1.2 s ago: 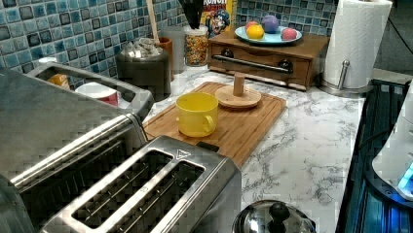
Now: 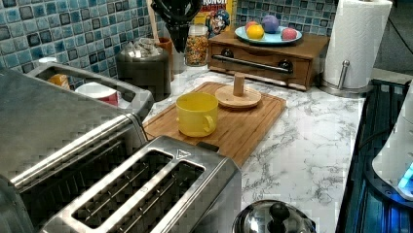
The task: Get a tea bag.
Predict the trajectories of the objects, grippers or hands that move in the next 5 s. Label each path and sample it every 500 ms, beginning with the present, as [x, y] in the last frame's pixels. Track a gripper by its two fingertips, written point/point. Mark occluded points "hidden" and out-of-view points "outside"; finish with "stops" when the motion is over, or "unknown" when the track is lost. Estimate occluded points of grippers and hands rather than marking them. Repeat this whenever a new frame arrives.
pyramid tea bag: [148, 45] [148, 45] [148, 45] [148, 45] [148, 45] [149, 47] [150, 49] [152, 47] [154, 42] [152, 14] hidden
pyramid tea bag: [150, 50] [150, 50] [150, 50] [150, 50] [150, 50] [150, 50] [150, 50] [150, 50] [150, 50] [150, 45] [154, 36]
black robot gripper: [177, 53]/[181, 53] [174, 44]/[178, 44] [159, 25]/[175, 26] [144, 25]/[172, 25] [137, 39]/[166, 37] [137, 46]/[160, 45] [144, 49]/[153, 49] [148, 45]/[151, 45] [150, 37]/[154, 37] [146, 8]/[150, 8] outside

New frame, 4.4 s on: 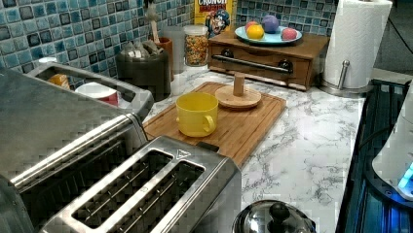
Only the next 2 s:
pyramid tea bag: [152, 14] hidden hidden [189, 24] [194, 30]
pyramid tea bag: [150, 47] [153, 38] [166, 41] [193, 62] [185, 70]
black robot gripper: [146, 8]/[150, 8] outside outside [183, 18]/[187, 17] [189, 26]/[193, 24]

